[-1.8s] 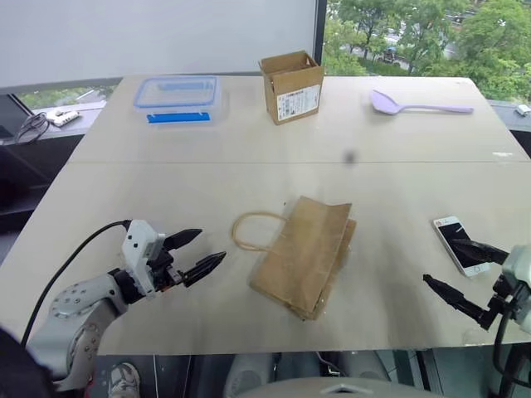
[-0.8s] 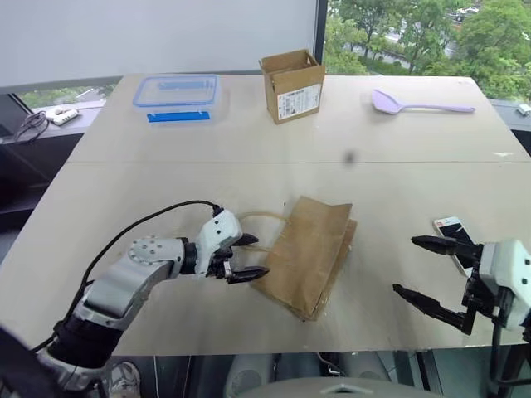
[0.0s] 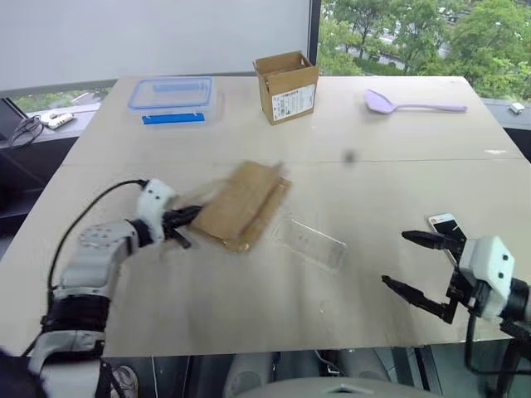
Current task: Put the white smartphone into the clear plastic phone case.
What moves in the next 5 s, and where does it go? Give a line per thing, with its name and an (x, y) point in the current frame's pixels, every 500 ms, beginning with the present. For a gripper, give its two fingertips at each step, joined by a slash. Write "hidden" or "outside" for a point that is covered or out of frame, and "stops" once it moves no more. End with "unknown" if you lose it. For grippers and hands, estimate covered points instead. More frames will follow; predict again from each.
brown paper bag: (240, 206) (230, 193) (230, 193) (230, 193) (230, 193) (230, 193) (228, 189) (199, 180) (175, 180) (168, 183) (168, 183)
left gripper: (202, 206)/(202, 209) (172, 183)/(196, 192) (292, 222)/(300, 258) (305, 240)/(310, 256) (307, 242)/(311, 247) (273, 199)/(286, 212) (248, 186)/(257, 194) (204, 180)/(207, 183) (234, 182)/(243, 200) (302, 201)/(314, 237) (308, 205)/(319, 244)
right gripper: (402, 234)/(382, 278) (392, 223)/(372, 260) (384, 232)/(367, 274) (388, 229)/(367, 270) (388, 225)/(365, 266) (382, 224)/(359, 264) (375, 222)/(354, 262) (371, 220)/(350, 260) (424, 221)/(394, 250) (482, 232)/(444, 247) (476, 236)/(443, 245)

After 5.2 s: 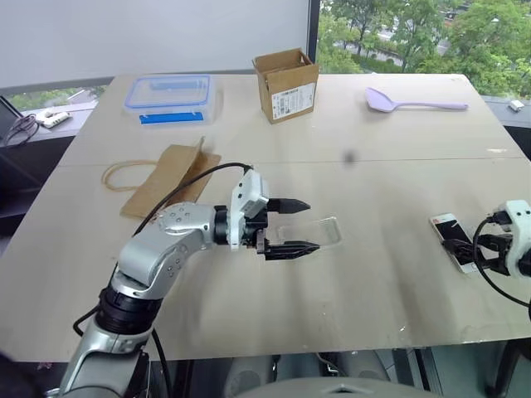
white smartphone: (457, 244) (455, 245) (359, 208) (326, 226) (323, 231) (321, 237) (322, 239) (321, 240) (322, 240) (321, 245) (322, 245)
left gripper: (311, 206)/(320, 246) (307, 212)/(318, 251) (279, 222)/(292, 257) (263, 231)/(278, 265) (264, 234)/(279, 267) (265, 232)/(280, 265) (271, 241)/(278, 256) (272, 248)/(274, 253) (273, 250)/(274, 254) stops
right gripper: (474, 238)/(442, 244) (470, 238)/(443, 255) (362, 196)/(358, 226) (329, 211)/(334, 239) (324, 215)/(331, 246) (319, 217)/(328, 253) (298, 221)/(299, 232) (294, 228)/(293, 232) (326, 218)/(325, 222) (323, 219)/(322, 223) (309, 220)/(308, 224)

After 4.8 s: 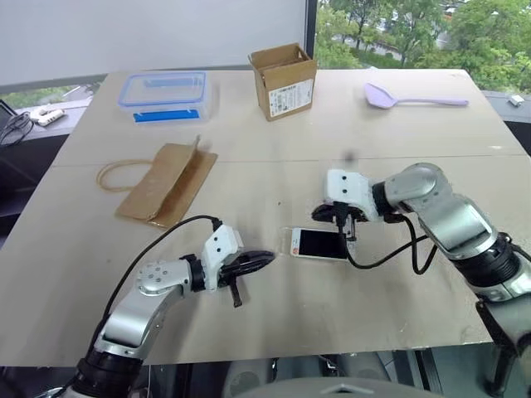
clear plastic phone case: (311, 244) (311, 246) (312, 246) (316, 245) (317, 245) (318, 245) (318, 245) (315, 245) (321, 245) stops
left gripper: (274, 253)/(275, 256) (275, 251)/(277, 254) (271, 249)/(273, 252) (276, 245)/(277, 248) (283, 243)/(284, 247) (281, 243)/(282, 247) (287, 242)/(288, 245) (275, 231)/(277, 235) (288, 238)/(290, 241) (298, 239)/(299, 243) (307, 232)/(308, 236)
right gripper: (313, 213)/(312, 217) (303, 230)/(302, 234) (309, 225)/(309, 229) (339, 232)/(338, 235) (346, 233)/(346, 236) (340, 225)/(339, 228) (347, 227)/(346, 231) (357, 228)/(356, 231) (359, 235)/(358, 238) (362, 243)/(361, 246) (360, 250)/(359, 253)

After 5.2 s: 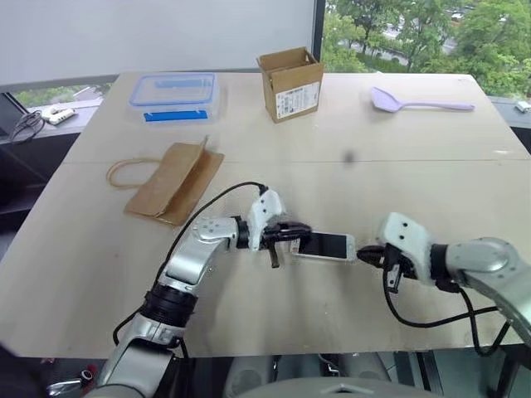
left gripper: (311, 227)/(312, 231) (280, 234)/(281, 237) (277, 243)/(279, 246) (278, 249)/(280, 253) (285, 250)/(287, 253) (275, 242)/(277, 245) (290, 237)/(290, 240) (290, 238)/(292, 241) (290, 239)/(291, 242) (298, 241)/(299, 244) (306, 243)/(307, 246)
right gripper: (358, 251)/(357, 255) (317, 235)/(316, 239) (300, 236)/(299, 241) (290, 238)/(290, 242) (295, 238)/(295, 242) (304, 216)/(304, 219) (372, 242)/(371, 246) (359, 243)/(359, 247) (353, 241)/(352, 245) (349, 239)/(348, 243) (346, 237)/(345, 240)

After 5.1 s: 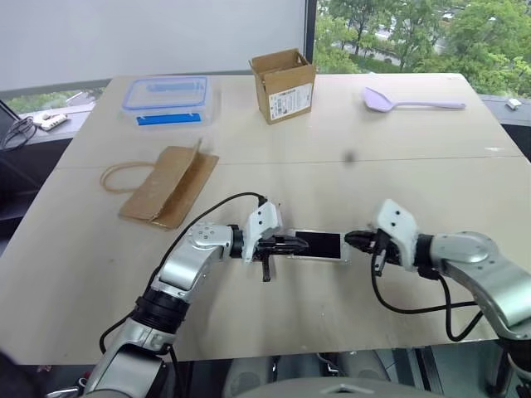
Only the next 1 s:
right gripper: (345, 236)/(344, 240) (341, 243)/(340, 246) (336, 245)/(335, 249)

